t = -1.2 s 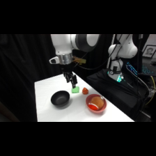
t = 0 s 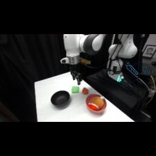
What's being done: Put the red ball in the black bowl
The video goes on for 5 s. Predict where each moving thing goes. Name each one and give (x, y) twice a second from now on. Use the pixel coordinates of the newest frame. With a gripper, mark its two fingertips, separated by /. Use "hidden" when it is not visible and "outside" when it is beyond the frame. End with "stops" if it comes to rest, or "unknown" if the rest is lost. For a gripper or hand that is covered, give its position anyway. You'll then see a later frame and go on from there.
small red speckled ball: (85, 91) (85, 91) (85, 91) (85, 91) (85, 91) (85, 91) (85, 91) (85, 89) (85, 87) (84, 84) (81, 80)
gripper: (74, 79)/(79, 84) (77, 80)/(81, 84) (80, 81)/(84, 85) (82, 83)/(86, 87) (83, 85)/(87, 90) (84, 87)/(88, 92) (85, 89)/(87, 93) (86, 91)/(86, 92) (86, 89)/(86, 89) (85, 84)/(85, 84) (82, 80)/(82, 81)

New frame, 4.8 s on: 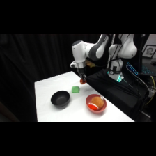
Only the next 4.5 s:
small red speckled ball: (83, 81) (77, 79) (69, 80) (61, 83) (58, 89) (57, 93) (58, 95) (58, 98) stops
gripper: (83, 81)/(84, 82) (77, 79)/(78, 79) (70, 80)/(70, 81) (63, 83)/(63, 84) (58, 89)/(58, 89) (57, 94)/(58, 94) (57, 93)/(58, 97) (57, 90)/(58, 97) (56, 86)/(58, 92) (54, 81)/(56, 87)

